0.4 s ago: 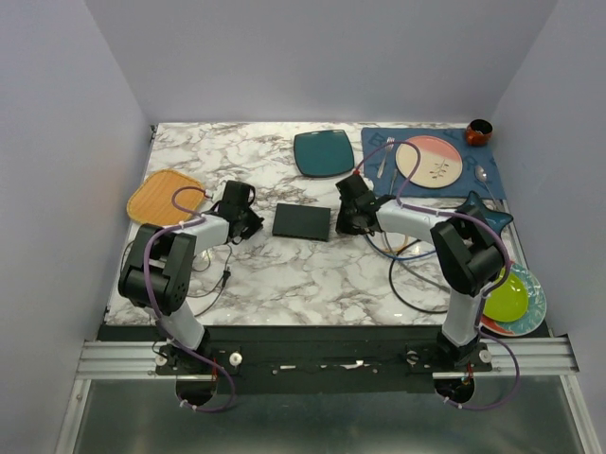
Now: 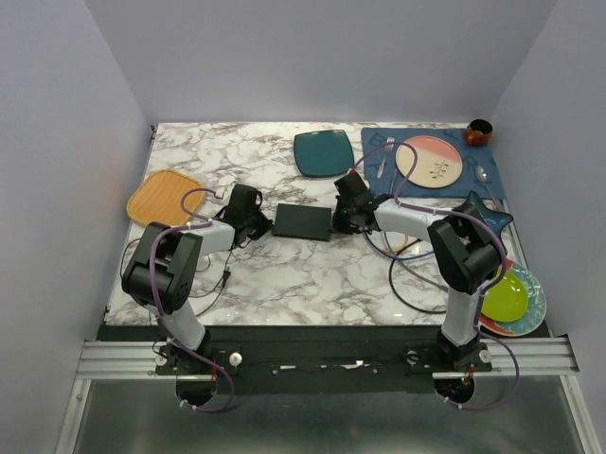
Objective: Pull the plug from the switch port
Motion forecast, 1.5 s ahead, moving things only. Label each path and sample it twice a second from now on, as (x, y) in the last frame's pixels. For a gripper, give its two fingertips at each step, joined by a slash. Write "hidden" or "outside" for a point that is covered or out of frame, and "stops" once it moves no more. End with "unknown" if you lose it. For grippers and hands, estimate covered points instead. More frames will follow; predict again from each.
robot's left gripper: (272, 225)/(272, 225) (279, 236)/(279, 236) (266, 240)/(267, 239) (238, 227)/(262, 215)
robot's right gripper: (332, 230)/(332, 230) (339, 237)/(339, 237) (344, 238)/(344, 238) (340, 228)/(370, 221)

